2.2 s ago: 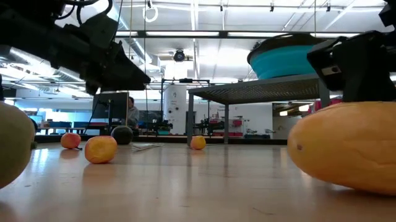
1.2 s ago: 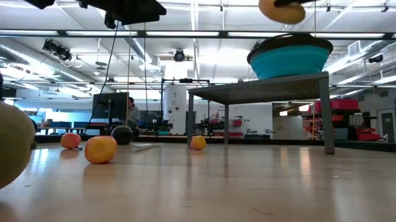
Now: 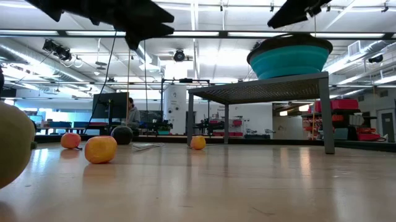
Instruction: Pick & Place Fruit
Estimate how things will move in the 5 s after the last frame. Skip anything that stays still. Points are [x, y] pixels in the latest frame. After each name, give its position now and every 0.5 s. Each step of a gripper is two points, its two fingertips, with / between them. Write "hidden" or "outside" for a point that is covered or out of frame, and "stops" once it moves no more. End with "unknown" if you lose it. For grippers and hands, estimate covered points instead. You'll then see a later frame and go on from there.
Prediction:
orange tangerine: [101, 149] [101, 149] [101, 149] [101, 149] [102, 149] [116, 133] [139, 106] [167, 64] [195, 17] [205, 2] [206, 1]
robot's left gripper: [174, 31]/[174, 19] [153, 67]/[150, 58] [151, 121]/[148, 109] [139, 119]/[128, 102] [125, 146]/[106, 149] [120, 156]/[105, 161] [121, 154]/[110, 158] [183, 60]/[184, 57] [206, 3]/[209, 14] outside/[211, 11] outside
robot's right gripper: [267, 25]/[272, 27] [264, 4]/[262, 13] [262, 15]/[259, 21] [256, 22]/[256, 26] [254, 20]/[255, 24] [255, 20]/[255, 24] [255, 18]/[255, 24] outside/[241, 5] outside/[221, 15] outside/[214, 8] outside/[209, 3]

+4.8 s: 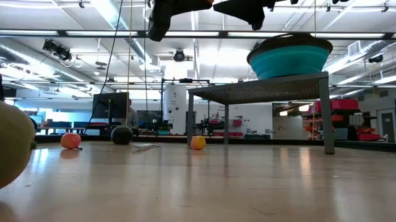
orange tangerine: [206, 1] hidden [213, 1] [212, 10] [253, 17] hidden hidden hidden hidden hidden hidden
robot's left gripper: outside/[212, 5] outside/[215, 1] outside/[214, 2] outside/[217, 0] [211, 12]/[218, 17] [219, 46]/[224, 36] [209, 68]/[216, 60] [198, 82]/[204, 74] [161, 91]/[164, 83] [95, 126]/[92, 125] [80, 134]/[72, 135]
robot's right gripper: outside/[214, 6] outside/[204, 7] outside/[205, 7] [204, 4]/[206, 12] [242, 12]/[246, 15] [286, 37]/[291, 38] [286, 37]/[293, 39] [276, 17]/[276, 26] [267, 23]/[262, 30] [269, 25]/[262, 31] [269, 26]/[262, 31]

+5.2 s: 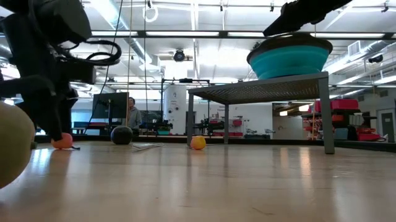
small red fruit with stem: [62, 141] [62, 141] [63, 141] [91, 117] [138, 66] [186, 19] [217, 18] [225, 14] [227, 15] [240, 16] [249, 16]
robot's left gripper: [69, 136]/[60, 140] [70, 144]/[60, 148] [67, 148]/[59, 150] [71, 144]/[67, 144] [162, 45]/[161, 42] [191, 19]/[193, 27] [223, 18]/[225, 29] [225, 11]/[227, 21] [225, 9]/[227, 20] outside/[220, 16] [203, 56]/[212, 61]
robot's right gripper: [271, 29]/[263, 35] [270, 36]/[263, 40] [268, 32]/[261, 37] [268, 31]/[260, 36] outside/[246, 12] outside/[218, 16] [213, 7]/[214, 23] [213, 10]/[214, 25] [214, 15]/[214, 23] [216, 22]/[217, 27] [263, 29]/[267, 30]

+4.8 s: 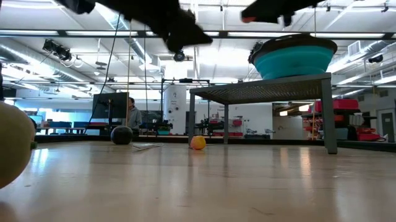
small yellow peach: [198, 142] [198, 142] [198, 142] [198, 142] [198, 142] [203, 136] [214, 120] [226, 104] [231, 65] [231, 11] [233, 10]
robot's left gripper: [202, 31]/[213, 41] [203, 78]/[214, 76] [194, 102]/[207, 97] [196, 120]/[215, 115] [193, 136]/[212, 137] [190, 144]/[207, 145] [194, 146]/[204, 147] [221, 127]/[229, 126] [229, 42]/[233, 51] [231, 1]/[235, 16] [235, 4]/[238, 19]
robot's right gripper: [240, 15]/[243, 18] [281, 40]/[285, 41] [280, 41]/[289, 42] [274, 36]/[281, 40] [275, 38]/[282, 42] [276, 39]/[282, 43] [276, 39]/[282, 42] [275, 36]/[278, 41] [273, 21]/[272, 33] [250, 11]/[245, 27] outside/[236, 19]

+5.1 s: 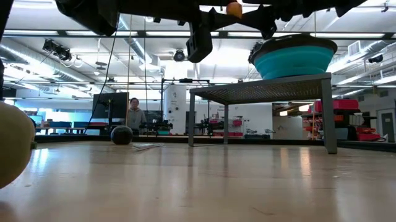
small yellow peach: [234, 10] [234, 12] [233, 17] [231, 22] [238, 23] hidden hidden hidden hidden hidden hidden
robot's left gripper: [236, 4]/[238, 19] [235, 4]/[238, 19] [234, 6]/[237, 21] [232, 8]/[237, 22] [224, 5]/[234, 25] [211, 39]/[229, 43] [224, 59]/[241, 56] [216, 61]/[233, 61] [189, 63]/[202, 66] [159, 95]/[170, 102] [156, 109]/[172, 107]
robot's right gripper: [242, 1]/[235, 20] [231, 6]/[225, 25] [229, 10]/[226, 22] [227, 14]/[226, 23] [227, 22]/[227, 29] [267, 40]/[271, 41] [283, 50]/[288, 50] [280, 47]/[287, 50] outside/[273, 12] [281, 2]/[271, 16] [277, 2]/[267, 14]

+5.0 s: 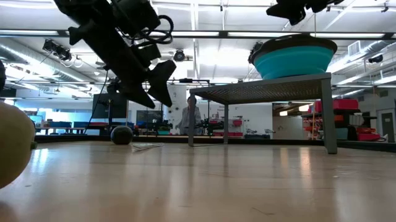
flat silver utensil: [147, 147] [147, 147] [147, 147] [145, 146] [142, 146] [142, 146] [142, 145] [142, 144] [140, 130] [142, 108] [150, 83]
robot's left gripper: [156, 107]/[172, 105] [150, 124]/[168, 122] [137, 135]/[157, 134] [136, 140]/[156, 138] [131, 148]/[151, 148] [132, 149]/[143, 149] [135, 149]/[139, 150] [136, 149]/[140, 149] [138, 137]/[142, 137] [135, 110]/[139, 109] [161, 67]/[165, 65]
robot's right gripper: [276, 1]/[267, 13] outside outside outside outside outside stops

